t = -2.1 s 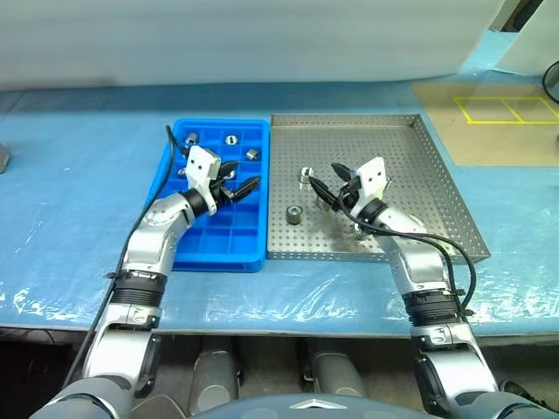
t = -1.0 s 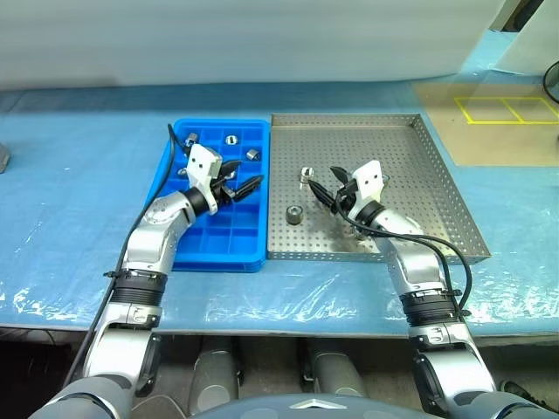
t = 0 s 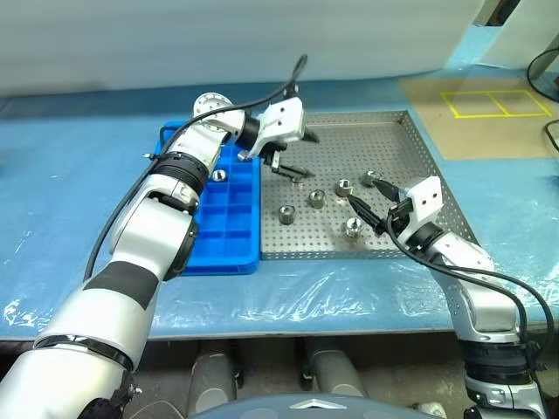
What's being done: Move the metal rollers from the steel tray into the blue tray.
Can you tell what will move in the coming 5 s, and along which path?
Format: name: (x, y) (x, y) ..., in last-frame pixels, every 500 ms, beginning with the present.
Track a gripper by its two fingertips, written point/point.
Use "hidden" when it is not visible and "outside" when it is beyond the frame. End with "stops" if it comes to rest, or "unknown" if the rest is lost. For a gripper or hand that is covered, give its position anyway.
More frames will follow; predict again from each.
metal roller: (286, 215) (281, 214) (273, 215) (269, 215) (272, 210) (283, 190) (236, 195) (190, 199) (189, 200) (187, 205) hidden
metal roller: (317, 199) (311, 197) (301, 196) (297, 196) (294, 197) (294, 197) hidden hidden hidden hidden (330, 202)
metal roller: (354, 227) (347, 225) (338, 223) (333, 221) (330, 220) (331, 222) hidden hidden hidden hidden (367, 232)
metal roller: (297, 175) hidden (281, 173) (277, 173) (273, 174) hidden hidden hidden (320, 177) (323, 177) (317, 177)
metal roller: (343, 188) (337, 186) (328, 184) (322, 183) (319, 183) (325, 185) (351, 191) (376, 197) (370, 195) (370, 196) (364, 194)
metal roller: (370, 179) (362, 176) (352, 174) (347, 173) (342, 173) (349, 174) (377, 183) (405, 192) (398, 189) (398, 189) (391, 187)
blue compartment tray: (200, 196) (193, 198) (182, 201) (177, 203) (173, 204) (178, 203) (206, 195) (235, 187) (227, 189) (227, 189) (221, 190)
left gripper: (319, 141)/(314, 175) (292, 194)/(273, 217) (281, 212)/(266, 233) (278, 211)/(266, 230) (279, 206)/(271, 221) (287, 182)/(286, 202) (238, 186)/(242, 205) (189, 190)/(198, 207) (187, 188)/(199, 206) (203, 176)/(220, 201) (264, 160)/(274, 190)
right gripper: (373, 181)/(348, 196) (361, 196)/(336, 210) (369, 201)/(342, 213) (368, 198)/(342, 211) (365, 198)/(338, 211) (348, 190)/(323, 205) (314, 188)/(296, 209) (280, 186)/(269, 213) (288, 192)/(276, 218) (292, 193)/(280, 219) (327, 195)/(309, 216)

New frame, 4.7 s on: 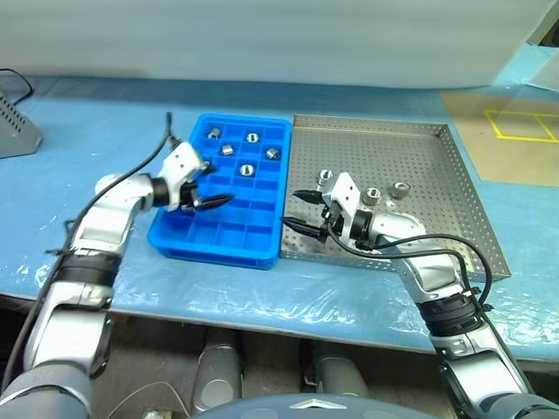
metal roller: (188, 206) hidden hidden (134, 234) (131, 237) (133, 237) (134, 236) hidden (169, 214) (185, 208) (192, 205)
metal roller: hidden (330, 202) (311, 198) (293, 196) (294, 195) (293, 196) (296, 198) (288, 185) (237, 173) (212, 171) (216, 175)
metal roller: hidden (367, 232) (348, 225) (330, 220) (328, 221) (328, 222) (330, 221) (330, 221) hidden hidden hidden
metal roller: (325, 177) (312, 176) hidden hidden hidden hidden hidden hidden (306, 175) hidden (326, 176)
metal roller: (372, 196) (359, 192) (338, 186) (319, 182) (316, 183) (316, 184) (317, 184) (318, 183) hidden (380, 197) (376, 196)
metal roller: (400, 190) (385, 185) (362, 177) (341, 171) (339, 172) (339, 174) (340, 173) (340, 172) (365, 178) (396, 187) (404, 190)
blue compartment tray: (230, 189) (216, 191) (192, 197) (172, 203) (169, 205) (171, 206) (172, 206) (172, 205) (197, 196) (226, 189) (233, 188)
left gripper: (216, 168)/(234, 196) (296, 154)/(301, 186) (304, 177)/(308, 200) (299, 190)/(295, 209) (299, 189)/(291, 208) (298, 191)/(292, 209) (300, 193)/(295, 208) (286, 178)/(289, 193) (233, 166)/(240, 182) (207, 165)/(217, 181) (210, 170)/(221, 185)
right gripper: (293, 193)/(280, 218) (349, 196)/(328, 214) (367, 207)/(342, 224) (376, 209)/(348, 224) (372, 210)/(345, 226) (369, 214)/(343, 229) (367, 213)/(341, 229) (359, 207)/(335, 225) (313, 182)/(294, 204) (281, 175)/(268, 202) (281, 183)/(268, 210)

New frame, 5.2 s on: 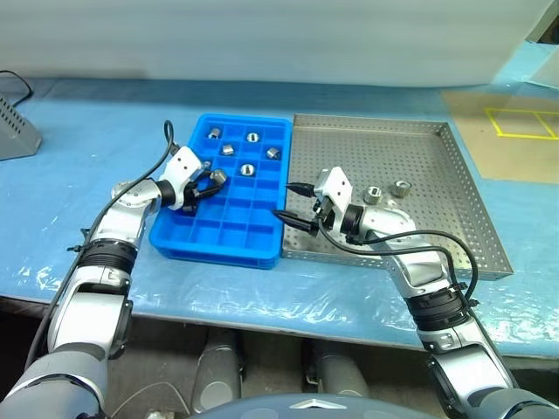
metal roller: (190, 206) (190, 205) hidden (160, 219) (159, 220) (162, 220) (148, 229) (141, 234) (140, 237) (136, 238) hidden
metal roller: (218, 177) (219, 186) hidden (190, 196) (189, 196) (190, 196) (176, 203) (169, 207) (167, 209) (163, 210) hidden
metal roller: hidden hidden hidden (354, 225) (353, 225) (355, 225) (343, 222) (342, 224) (341, 223) (317, 191) (259, 142)
metal roller: (326, 176) (328, 176) (314, 175) (295, 171) hidden hidden (286, 172) (278, 173) (275, 173) (272, 172) (292, 172)
metal roller: (373, 196) (375, 196) (361, 191) (343, 186) (343, 186) (344, 186) hidden (324, 182) (321, 181) hidden (337, 182)
metal roller: (401, 189) (403, 189) hidden (368, 176) (368, 176) (369, 176) (355, 173) (347, 170) (343, 169) (341, 168) (363, 174)
blue compartment tray: (231, 189) (231, 188) (219, 189) (197, 195) (197, 195) (198, 195) (184, 201) (177, 204) (175, 206) (172, 207) (192, 197)
left gripper: (212, 172)/(223, 187) (221, 162)/(238, 183) (285, 134)/(300, 155) (301, 158)/(307, 175) (312, 173)/(317, 195) (331, 191)/(336, 219) (342, 206)/(343, 234) (344, 215)/(343, 239) (343, 216)/(346, 233) (322, 182)/(323, 200) (254, 134)/(273, 151)
right gripper: (286, 186)/(272, 211) (293, 186)/(279, 212) (341, 184)/(320, 204) (349, 196)/(325, 214) (378, 205)/(352, 221) (413, 207)/(385, 219) (409, 223)/(381, 234) (404, 221)/(375, 233) (397, 220)/(369, 233) (386, 212)/(360, 227) (343, 176)/(321, 193)

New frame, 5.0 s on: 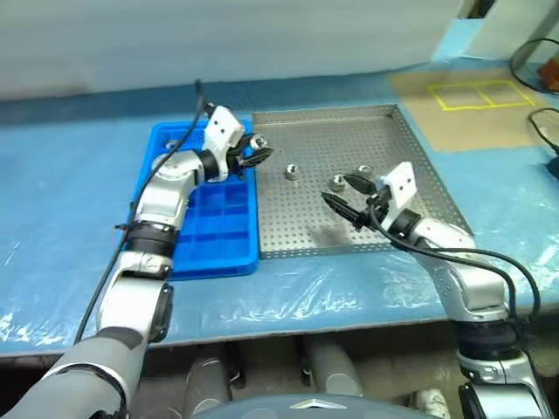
metal roller: (259, 142) (214, 171) (219, 201) (221, 205) (216, 208) stops
metal roller: (292, 172) (333, 175) hidden (333, 176) (327, 176) (329, 175) (329, 175) (326, 175) (326, 174) (326, 174) (314, 175)
metal roller: (337, 182) (381, 195) (382, 196) (380, 196) (374, 193) (376, 194) (376, 194) hidden hidden (371, 191) (372, 191)
metal roller: (363, 174) (409, 189) (411, 190) (408, 190) (402, 187) (404, 189) (404, 189) (400, 186) stops
blue compartment tray: (192, 197) (238, 187) (239, 187) (237, 187) (231, 187) stops
left gripper: (254, 134)/(273, 151) (210, 163)/(227, 179) (217, 192)/(229, 210) (220, 193)/(229, 212) (196, 151)/(214, 172) (180, 147)/(199, 168) (196, 144)/(213, 167) (212, 143)/(230, 163) (226, 153)/(245, 171) (241, 162)/(259, 178) (236, 163)/(256, 179)
right gripper: (343, 176)/(321, 193) (299, 176)/(283, 197) (285, 191)/(272, 215) (291, 192)/(277, 214) (290, 191)/(276, 214) (285, 190)/(271, 213) (296, 181)/(282, 203) (319, 156)/(300, 174) (324, 162)/(306, 175) (329, 167)/(312, 176) (319, 170)/(304, 178)

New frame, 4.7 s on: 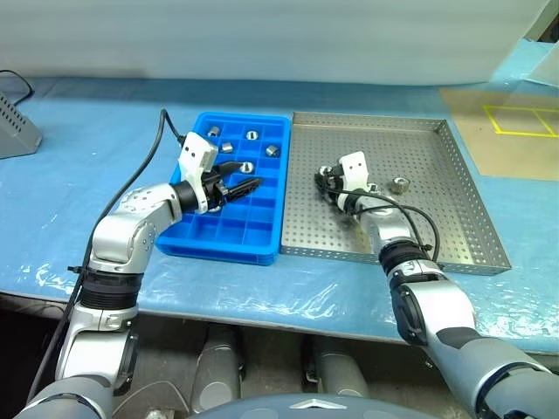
metal roller: (326, 174) (306, 176) (286, 178) (273, 177) (269, 180) (267, 189) stops
metal roller: (371, 191) (373, 192) (374, 192) (374, 193) (374, 194) hidden (366, 192) (369, 190) (358, 179) (308, 174) (285, 208)
left gripper: (244, 164)/(262, 180) (232, 163)/(251, 178) (220, 161)/(240, 176) (217, 161)/(237, 176) (221, 163)/(241, 178) (232, 167)/(252, 182) (245, 170)/(264, 186) (248, 171)/(266, 186) (245, 174)/(263, 190) (227, 175)/(244, 193) (220, 178)/(237, 196)
right gripper: (331, 169)/(315, 175) (311, 170)/(296, 180) (291, 172)/(276, 184) (279, 171)/(264, 185) (284, 159)/(268, 175) (335, 155)/(316, 171) (386, 174)/(363, 184) (378, 181)/(356, 189) (364, 172)/(344, 181) (307, 163)/(293, 179) (281, 188)/(271, 211)

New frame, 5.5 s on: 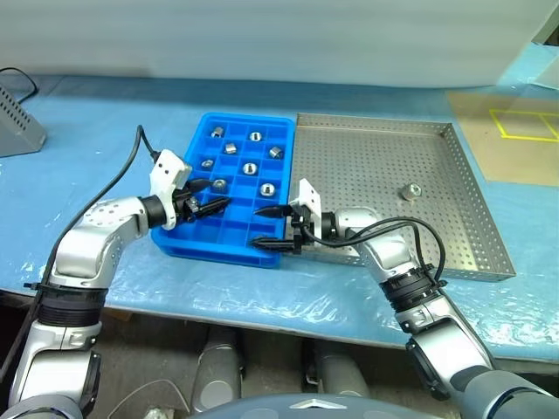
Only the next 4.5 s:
metal roller: (192, 203) hidden hidden hidden hidden (181, 208) hidden hidden hidden (177, 198)
metal roller: (219, 185) hidden hidden hidden hidden (210, 188) (206, 185) hidden hidden (208, 182)
metal roller: (217, 207) hidden hidden hidden hidden (207, 209) (199, 205) (195, 203) (196, 203) (200, 202)
metal roller: (267, 189) (262, 190) (257, 190) hidden (256, 190) hidden hidden hidden hidden hidden
metal roller: (261, 242) (256, 243) (249, 244) (249, 243) (251, 243) (252, 243) (235, 244) (227, 244) (228, 244) (231, 242)
metal roller: (411, 192) hidden hidden (398, 182) (366, 182) (283, 182) (242, 191) (219, 182) (215, 184) (220, 195)
blue compartment tray: (232, 188) (226, 189) (218, 190) (216, 190) (219, 189) (221, 189) (216, 188) (214, 187) (215, 187) (219, 186)
left gripper: (212, 182)/(231, 200) (245, 181)/(260, 201) (278, 182)/(292, 203) (287, 181)/(302, 203) (262, 178)/(278, 198) (212, 164)/(230, 180) (196, 169)/(216, 185) (197, 174)/(213, 190) (179, 170)/(197, 185) (159, 175)/(180, 190)
right gripper: (254, 212)/(250, 243) (332, 169)/(314, 188) (396, 157)/(371, 165) (402, 171)/(380, 175) (369, 173)/(351, 182) (282, 173)/(268, 189) (239, 181)/(227, 201) (210, 172)/(202, 194) (205, 175)/(198, 196) (215, 187)/(205, 207)

